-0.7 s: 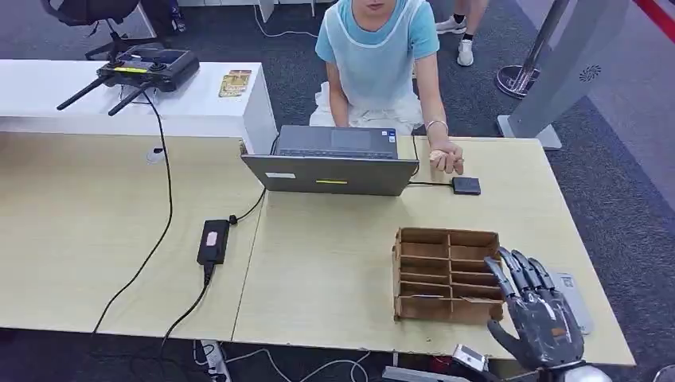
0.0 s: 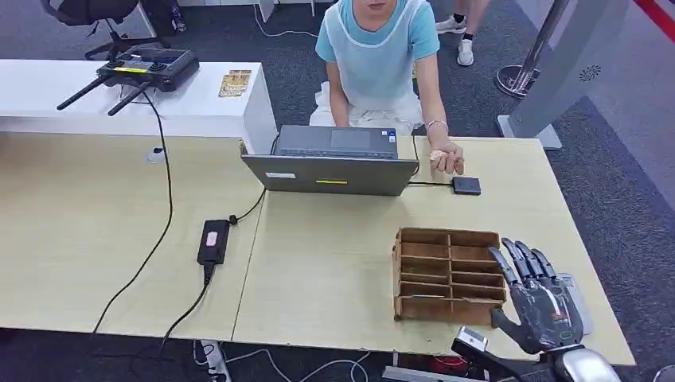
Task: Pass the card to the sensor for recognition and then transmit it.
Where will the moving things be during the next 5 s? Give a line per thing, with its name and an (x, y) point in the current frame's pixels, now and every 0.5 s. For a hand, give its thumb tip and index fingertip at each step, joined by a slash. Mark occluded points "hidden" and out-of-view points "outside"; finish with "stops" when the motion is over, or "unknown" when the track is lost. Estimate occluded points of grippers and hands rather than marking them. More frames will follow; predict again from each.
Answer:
robot hand: (495, 311)/(490, 248) (494, 316)/(490, 252) (493, 320)/(490, 255) (491, 317)/(490, 251) (493, 306)/(500, 241) (495, 307)/(505, 241) (494, 315)/(501, 250) (490, 322)/(492, 259) (485, 318)/(485, 261) (481, 311)/(479, 275) (479, 302)/(477, 291)

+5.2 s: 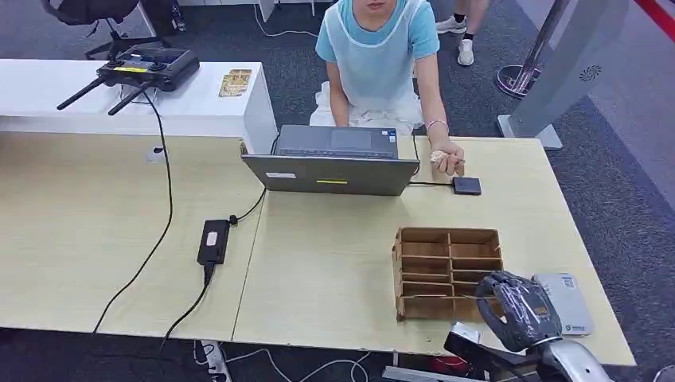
gold printed card: (482, 300) (483, 297) (479, 295) (474, 292) (474, 238) (468, 144) (443, 82) hidden hidden (437, 104) (444, 147)
gold printed card: (440, 157) (440, 157) (440, 157) (440, 157) (439, 157) (439, 136) hidden hidden hidden (435, 118) (435, 154)
robot hand: (479, 300)/(477, 292) (475, 297)/(471, 290) (474, 294)/(471, 286) (481, 288)/(479, 278) (486, 233)/(483, 222) (477, 137)/(475, 126) (450, 78)/(447, 65) (438, 74)/(436, 60) (438, 74)/(452, 49) (468, 90)/(539, 23) (512, 170)/(581, 107)
human hand on the right: (432, 159)/(442, 170) (432, 159)/(442, 170) (433, 159)/(442, 170) (433, 159)/(442, 170) (431, 159)/(439, 170) (429, 138)/(437, 150) (426, 91)/(421, 109) (420, 78)/(405, 104) (420, 88)/(409, 116) (430, 111)/(423, 131) (430, 154)/(437, 164)

